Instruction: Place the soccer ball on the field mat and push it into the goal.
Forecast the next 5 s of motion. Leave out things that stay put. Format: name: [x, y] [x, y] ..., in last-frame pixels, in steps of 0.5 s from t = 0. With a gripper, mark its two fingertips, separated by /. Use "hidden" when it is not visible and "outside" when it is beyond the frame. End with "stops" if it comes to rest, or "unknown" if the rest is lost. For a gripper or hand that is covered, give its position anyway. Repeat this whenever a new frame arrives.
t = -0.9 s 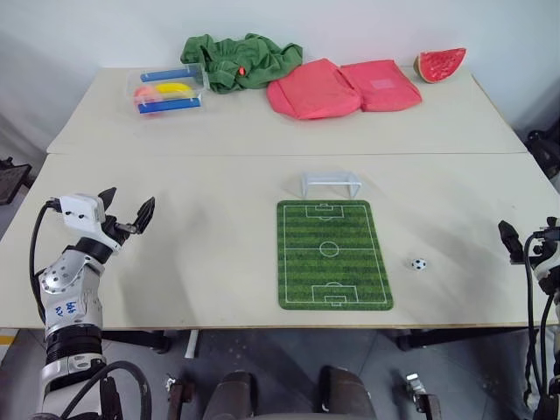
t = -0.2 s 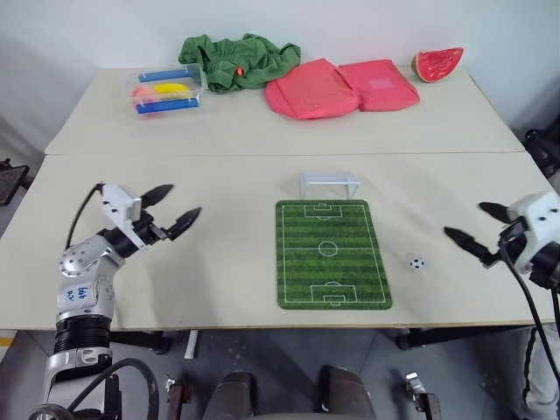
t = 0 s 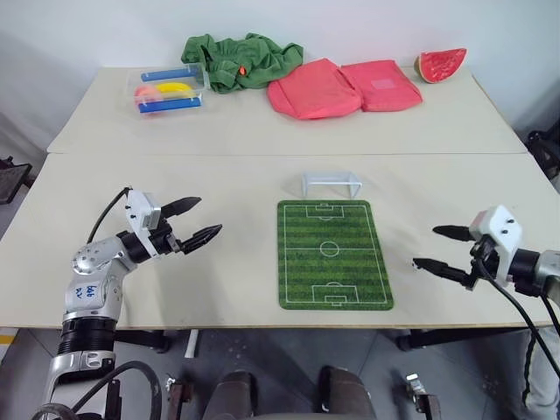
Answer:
small soccer ball: [418, 263] [417, 262] [409, 253] [343, 271] [329, 286] [327, 284] [325, 283] [324, 283] [320, 221] [326, 181] [329, 190]
left gripper: [201, 199]/[222, 226] [207, 213]/[227, 241] [208, 213]/[227, 243] [226, 248]/[236, 286] [233, 258]/[241, 298] [233, 254]/[242, 295] [235, 249]/[244, 289] [235, 249]/[244, 288] [235, 240]/[244, 279] [219, 223]/[233, 258] [176, 197]/[200, 221]
right gripper: [413, 260]/[432, 229] [405, 273]/[417, 248] [398, 259]/[402, 247] [336, 280]/[333, 264] [323, 299]/[318, 281] [321, 303]/[314, 274] [318, 288]/[311, 252] [317, 298]/[314, 288] [338, 209]/[337, 206] [375, 199]/[377, 190] [421, 255]/[434, 223]

